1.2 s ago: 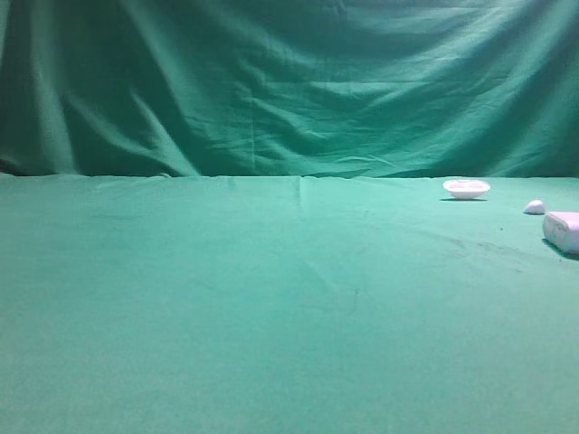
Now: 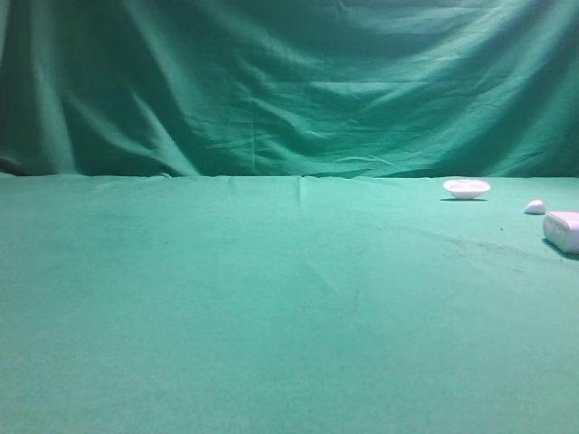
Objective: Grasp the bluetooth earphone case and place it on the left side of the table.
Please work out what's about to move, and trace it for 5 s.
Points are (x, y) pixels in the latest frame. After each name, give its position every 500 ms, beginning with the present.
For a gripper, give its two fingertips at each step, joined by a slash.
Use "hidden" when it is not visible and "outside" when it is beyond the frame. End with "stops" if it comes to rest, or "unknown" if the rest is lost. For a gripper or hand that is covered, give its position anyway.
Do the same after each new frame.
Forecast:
white earphone case: (570, 232) (570, 232) (570, 232) (570, 232) (570, 232) (570, 232) (570, 232) (491, 134) (253, 93) (80, 147) (43, 208)
black robot gripper: outside outside outside outside outside (534, 215)/(577, 215) (548, 238)/(577, 236) (465, 140)/(512, 141) (222, 97)/(280, 105) (44, 147)/(110, 152) (2, 179)/(81, 180)

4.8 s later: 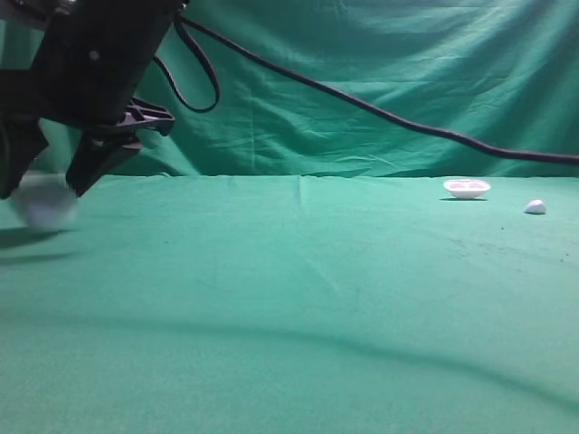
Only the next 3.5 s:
white earphone case: (43, 201) (42, 215) stops
black robot gripper: (5, 197)/(76, 194) (0, 160)/(85, 166) outside outside outside outside outside outside

